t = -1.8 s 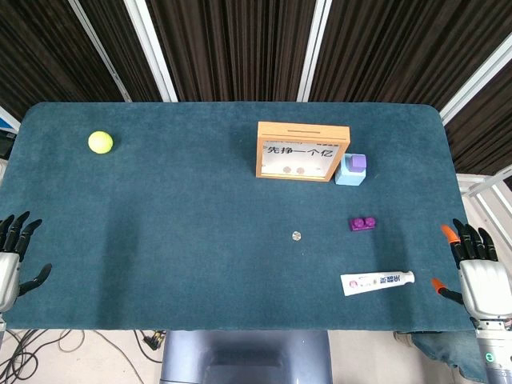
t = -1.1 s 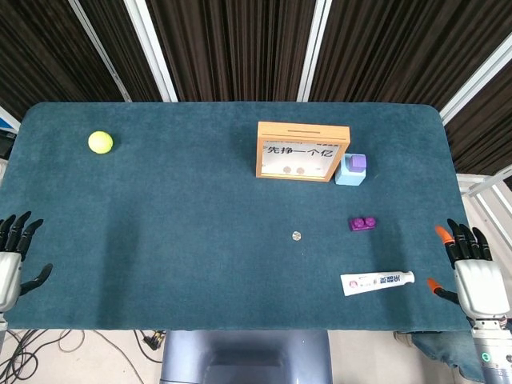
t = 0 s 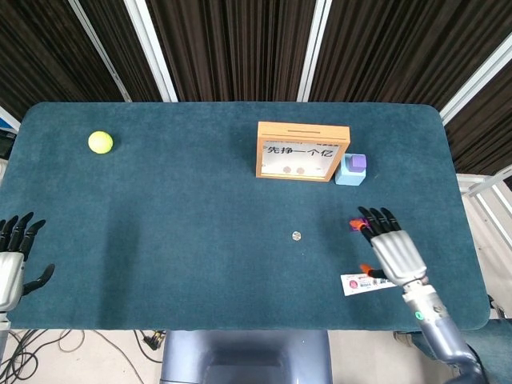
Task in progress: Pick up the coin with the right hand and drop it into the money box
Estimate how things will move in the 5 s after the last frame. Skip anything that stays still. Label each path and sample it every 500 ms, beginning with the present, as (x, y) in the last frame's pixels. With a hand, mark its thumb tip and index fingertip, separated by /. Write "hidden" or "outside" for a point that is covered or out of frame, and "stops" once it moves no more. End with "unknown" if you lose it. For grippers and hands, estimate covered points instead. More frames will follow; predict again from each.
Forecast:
right robot hand: (362, 266)/(351, 222) (337, 262)/(325, 223) (318, 257)/(306, 225) (307, 251)/(298, 227) (301, 248)/(293, 229) (301, 248)/(294, 231) (300, 249)/(294, 232) (301, 249)/(295, 233) (302, 247)/(297, 233) (301, 244)/(299, 238) (300, 240)/(300, 235)

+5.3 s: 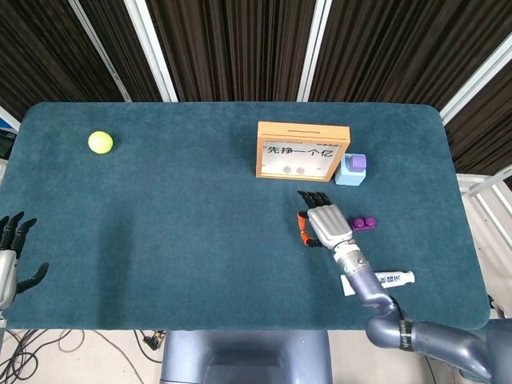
small silver coin: (302, 231) (329, 180) (319, 145) (316, 126) (308, 126) (299, 124) (300, 128) (303, 127) (303, 127) (301, 126) (297, 145)
right robot hand: (302, 234)/(302, 229) (329, 183)/(328, 178) (319, 148)/(319, 142) (316, 129)/(316, 124) (308, 129)/(308, 123) (300, 127)/(300, 122) (301, 131)/(301, 125) stops

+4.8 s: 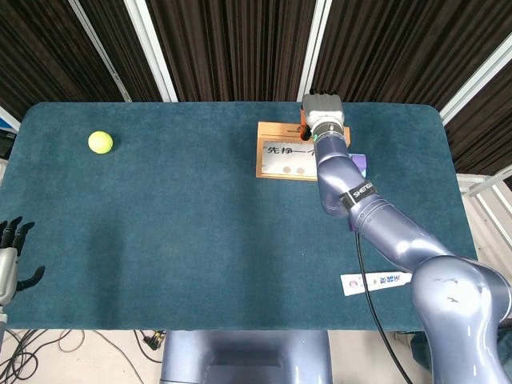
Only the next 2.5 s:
small silver coin: (301, 129) (290, 170) stops
right robot hand: (302, 130)/(303, 124) (302, 132)/(302, 119) (326, 143)/(320, 112) (369, 169)/(363, 126) (419, 244)/(420, 201) (436, 273)/(437, 229)

